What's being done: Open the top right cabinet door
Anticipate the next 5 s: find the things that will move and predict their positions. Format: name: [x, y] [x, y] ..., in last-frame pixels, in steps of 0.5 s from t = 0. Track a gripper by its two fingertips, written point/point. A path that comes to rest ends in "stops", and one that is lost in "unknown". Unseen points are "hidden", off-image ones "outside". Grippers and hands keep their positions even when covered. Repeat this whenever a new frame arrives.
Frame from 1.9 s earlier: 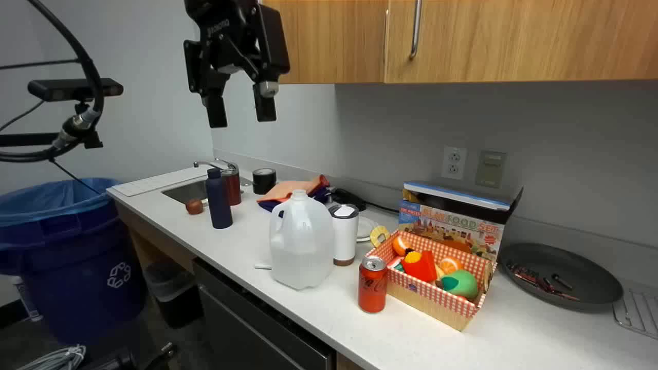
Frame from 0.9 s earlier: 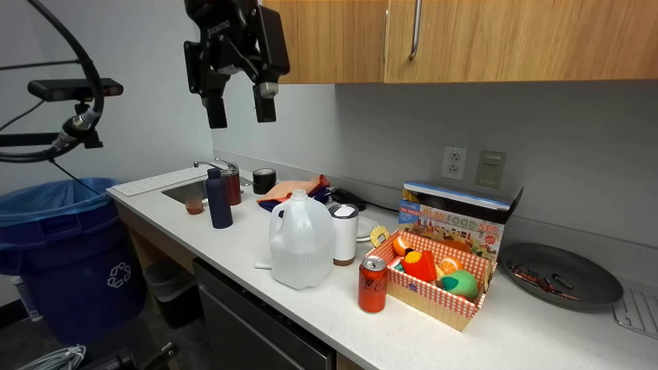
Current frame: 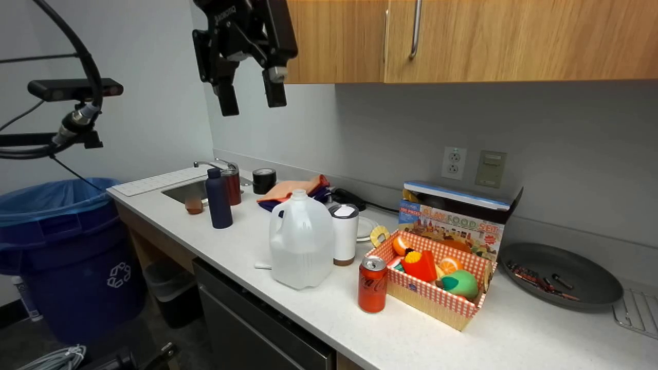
wooden cabinet door with metal handle: [521, 40] [521, 40] [521, 40] [521, 40] [521, 40] [521, 40] [521, 40] [521, 40] [522, 40] [524, 40] [536, 40]
black robot gripper: [230, 114]/[278, 106] [272, 57]/[316, 34] [330, 33]/[374, 6] [347, 36]/[392, 9] [349, 34]/[393, 8] [360, 16]/[402, 0] outside outside outside outside outside

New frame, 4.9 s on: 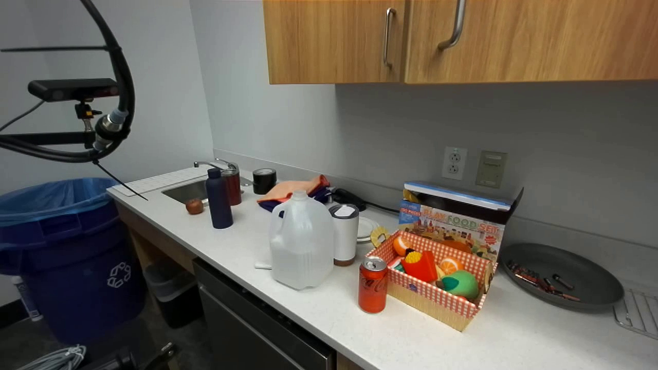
wooden cabinet door with metal handle: [533, 40] [559, 40] [589, 40] [619, 40] [633, 47] [645, 55] [653, 60] [653, 60] [653, 60] hidden [652, 58]

